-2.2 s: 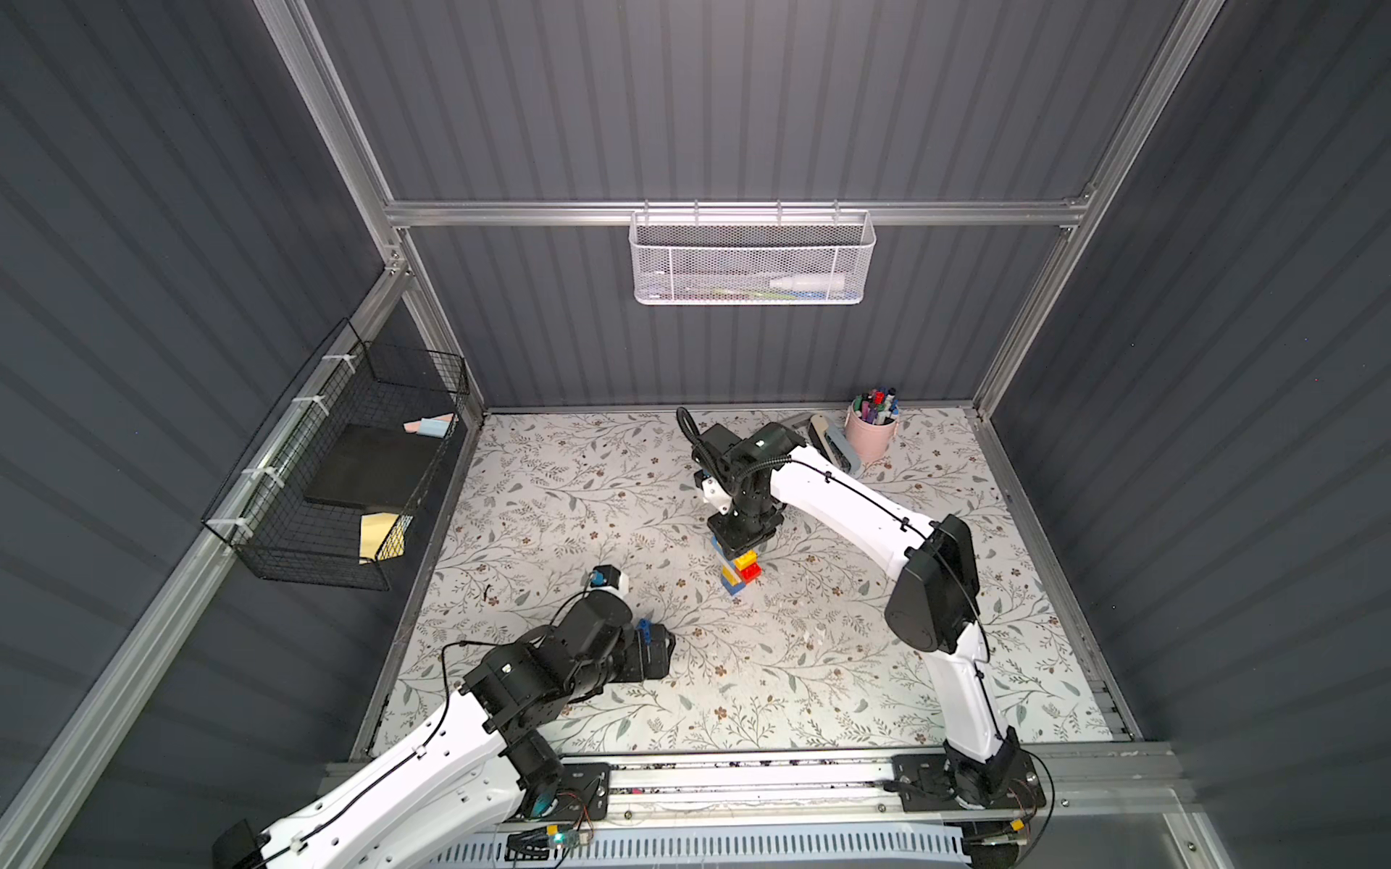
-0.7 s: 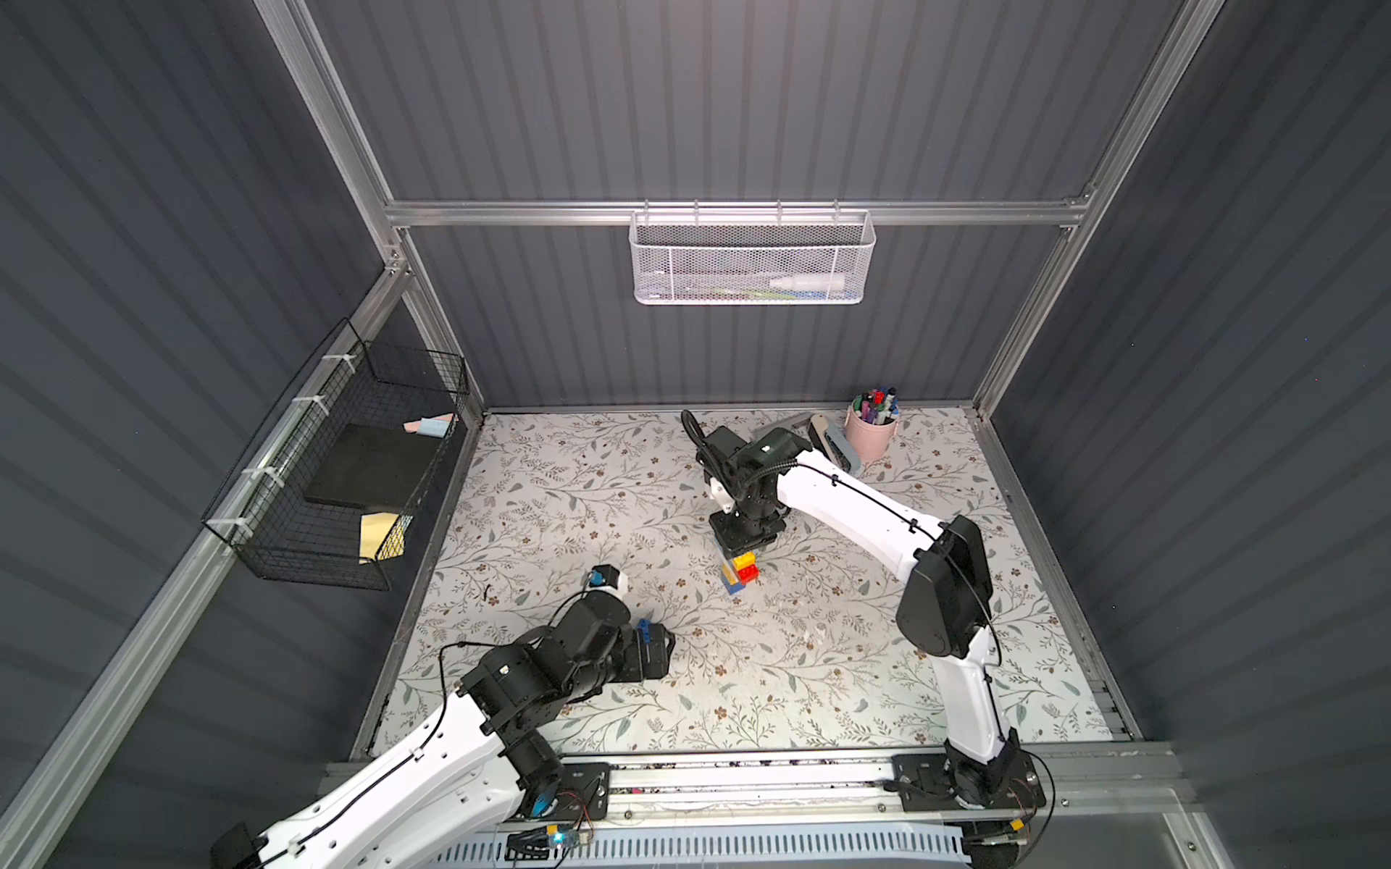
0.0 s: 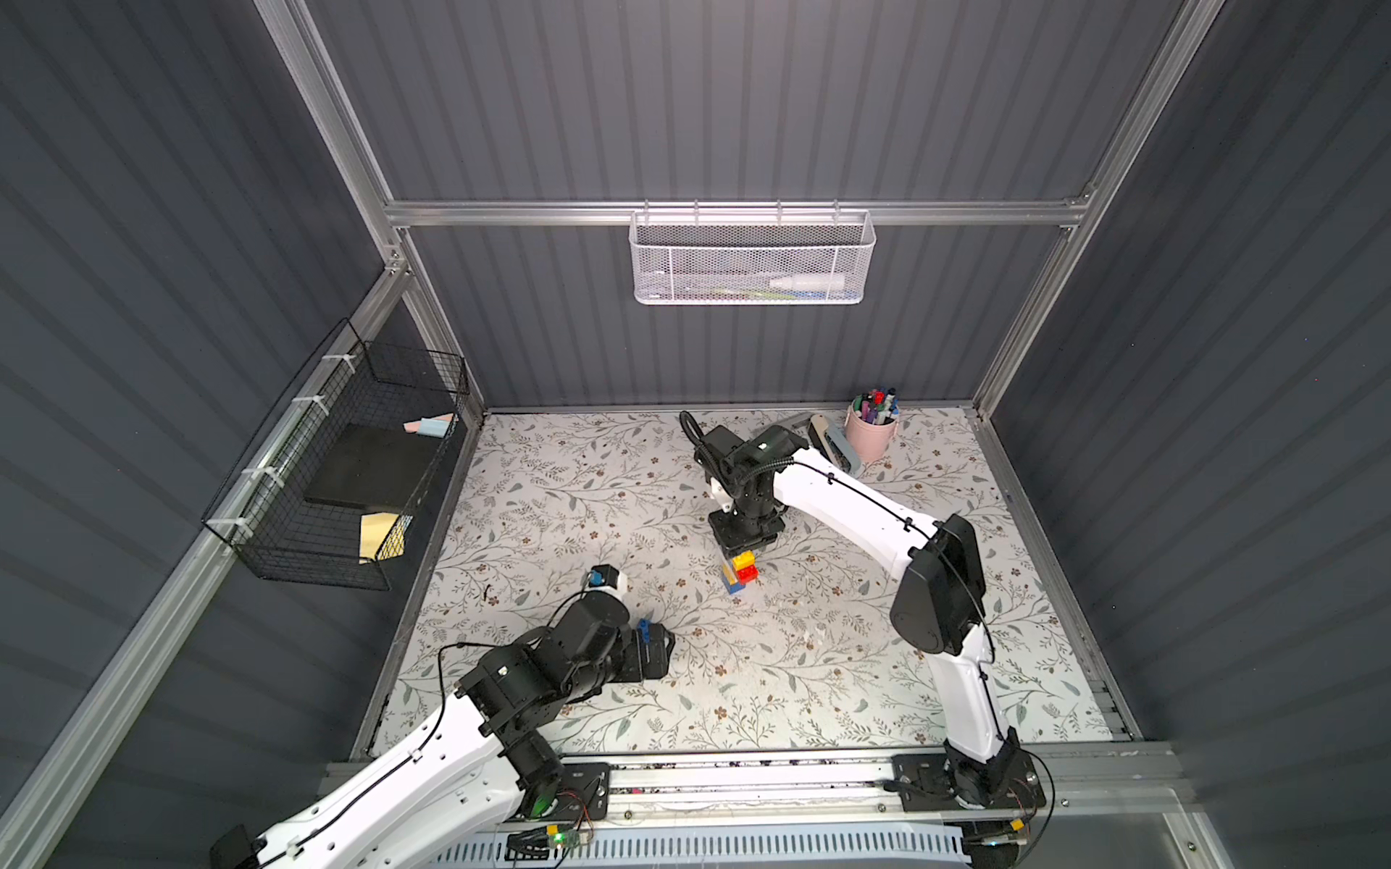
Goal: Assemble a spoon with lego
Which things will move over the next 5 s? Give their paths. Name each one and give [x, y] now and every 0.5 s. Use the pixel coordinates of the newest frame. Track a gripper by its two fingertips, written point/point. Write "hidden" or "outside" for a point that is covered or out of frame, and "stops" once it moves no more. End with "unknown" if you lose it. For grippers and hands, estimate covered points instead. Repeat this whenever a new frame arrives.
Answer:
robot's left gripper: [619, 642]/[674, 640] [618, 642]/[673, 640] [616, 644]/[674, 637] [615, 642]/[668, 637] [622, 639]/[660, 638] [632, 631]/[654, 632] [639, 603]/[659, 602] [725, 530]/[745, 527] [722, 543]/[741, 540] stops
robot's right gripper: [724, 559]/[744, 551] [721, 568]/[751, 557] [735, 528]/[790, 510] [788, 586]/[840, 568] [793, 591]/[843, 573] [789, 593]/[839, 575] [785, 592]/[837, 575] [800, 582]/[854, 578] stops

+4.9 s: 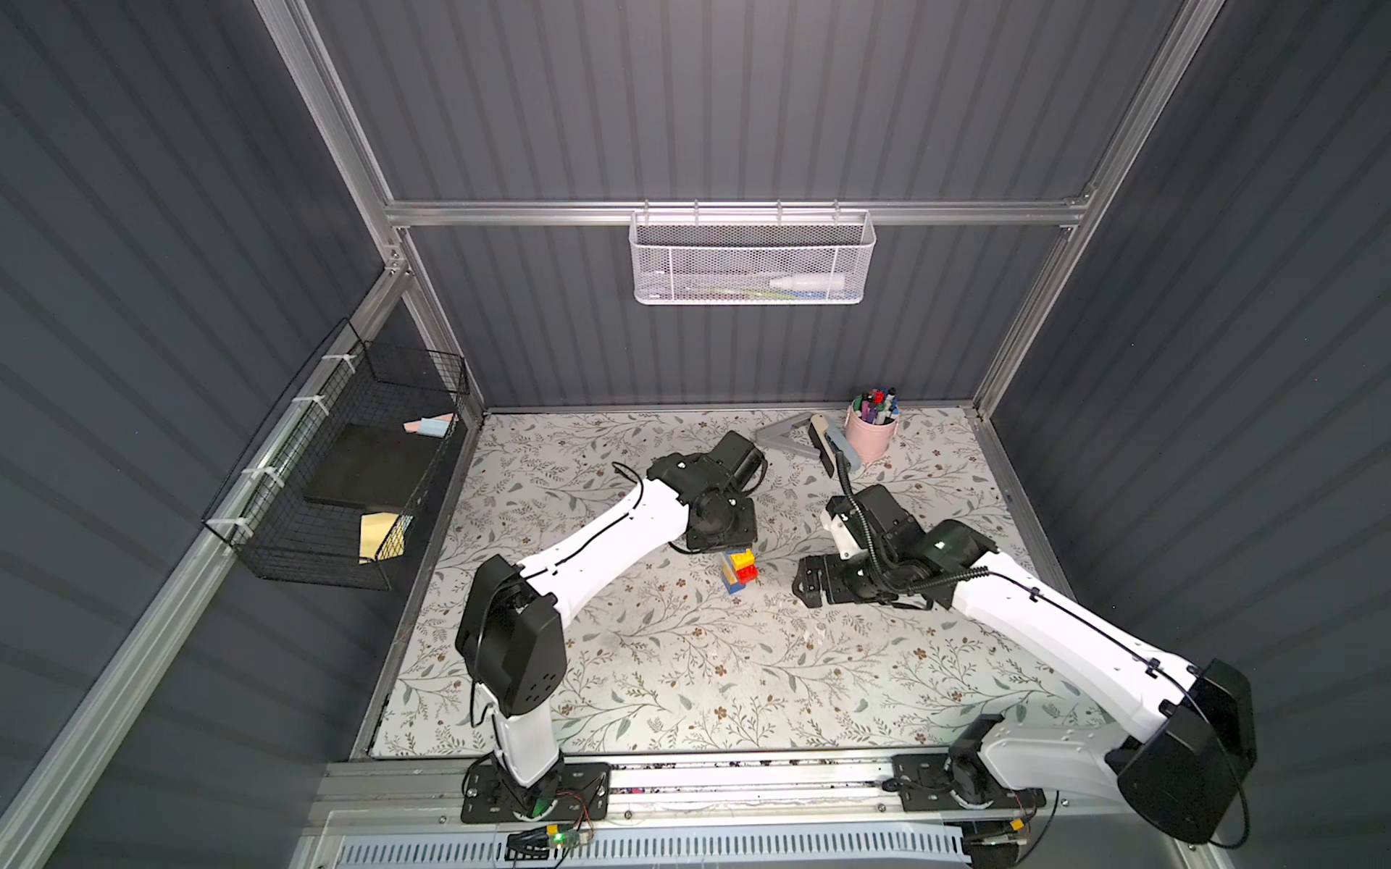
robot's left gripper: [727, 543]/[747, 540] [728, 544]/[749, 541] [725, 546]/[755, 541] [724, 540]/[762, 534] [642, 528]/[699, 511] [605, 580]/[662, 565] [604, 586]/[660, 573] stops
robot's right gripper: [795, 589]/[847, 585] [792, 590]/[844, 587] [791, 592]/[842, 589] [788, 587]/[839, 584] [757, 555]/[808, 553] [717, 539]/[763, 529] [718, 545]/[757, 533] [724, 546]/[755, 535] [726, 544]/[749, 536] stops

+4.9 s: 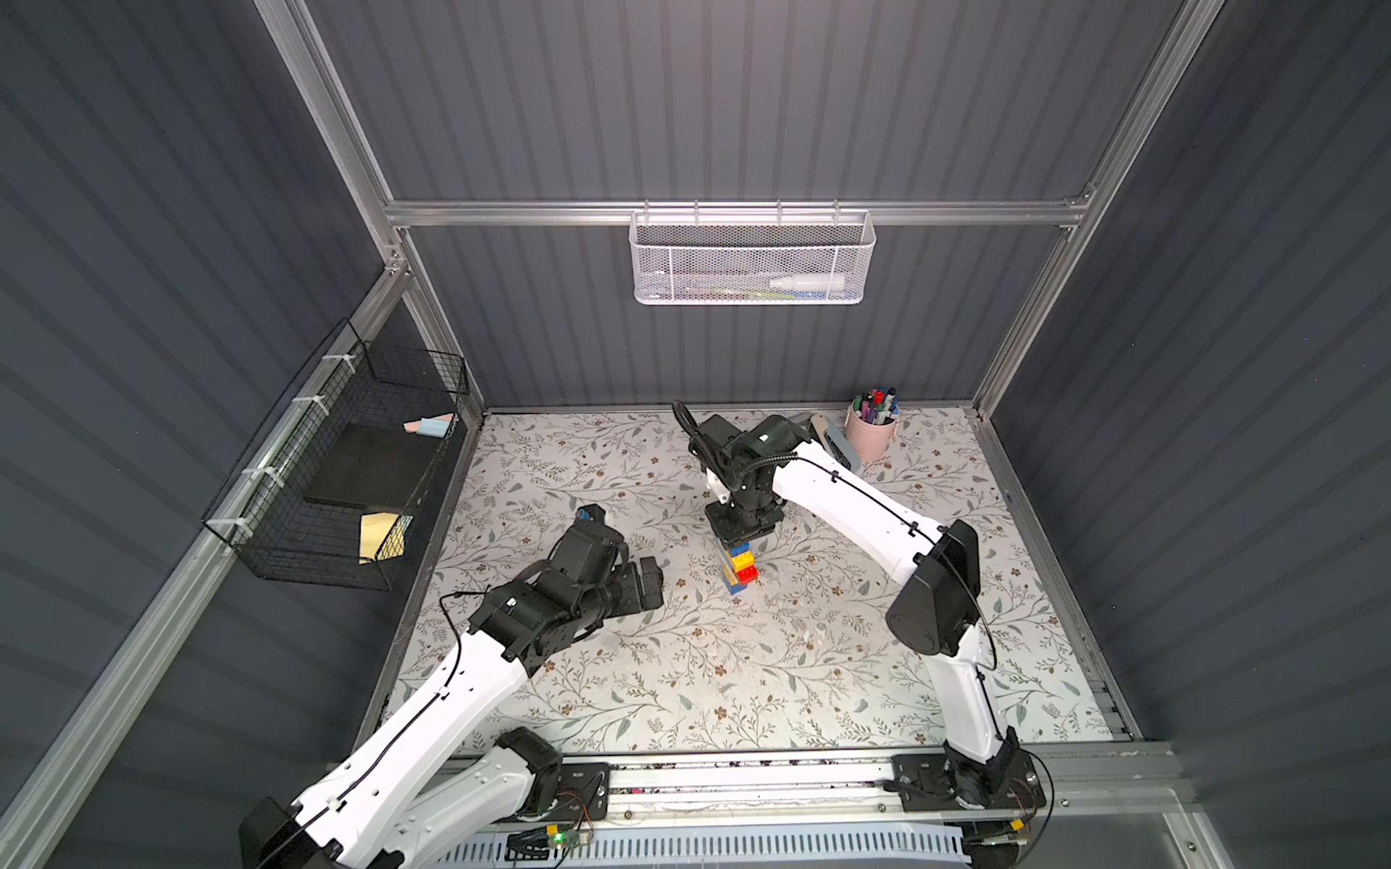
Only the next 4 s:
multicolored lego assembly: [739, 563] [739, 563] [739, 563] [742, 563] [741, 564] [724, 575] [714, 581] stops
small blue lego brick: [737, 541] [737, 541] hidden hidden hidden [750, 553] [749, 567] stops
robot's left gripper: [604, 586]/[661, 575] [604, 589]/[661, 579] [604, 589]/[661, 579] [603, 589]/[660, 579] [603, 589]/[660, 579] [605, 581]/[663, 573] [598, 580]/[658, 573] [595, 581]/[654, 574] [539, 550]/[598, 533]
robot's right gripper: [724, 548]/[741, 541] [726, 549]/[742, 542] [718, 563]/[747, 551] [727, 565]/[748, 558] [748, 556]/[764, 557] [737, 565]/[746, 576] [725, 572]/[731, 587] [731, 573]/[752, 610] [823, 550]/[872, 565]

